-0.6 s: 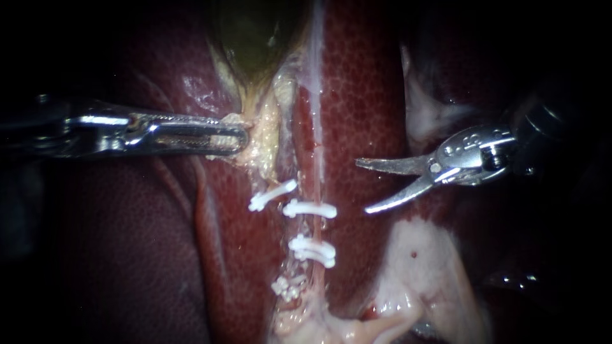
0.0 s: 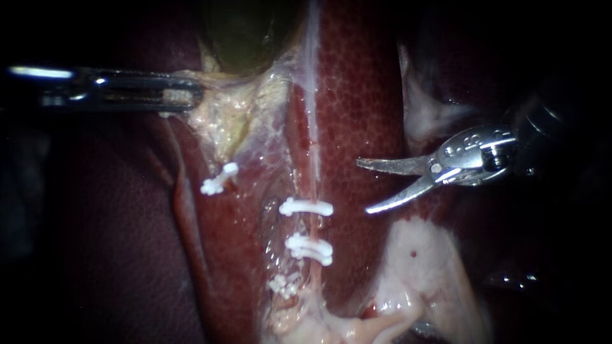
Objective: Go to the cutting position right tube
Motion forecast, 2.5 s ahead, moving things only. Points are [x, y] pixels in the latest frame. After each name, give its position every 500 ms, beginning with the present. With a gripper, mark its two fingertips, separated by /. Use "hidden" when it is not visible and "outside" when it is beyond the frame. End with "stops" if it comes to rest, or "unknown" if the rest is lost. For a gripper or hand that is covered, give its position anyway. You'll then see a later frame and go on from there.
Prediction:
left gripper (forceps): [204, 91]/[202, 99] [190, 82]/[188, 91] stops
right gripper (scissors): [358, 162]/[366, 211] [353, 173]/[361, 222] [331, 203]/[330, 246] [309, 207]/[308, 248] [287, 211]/[286, 251] [270, 214]/[269, 253]

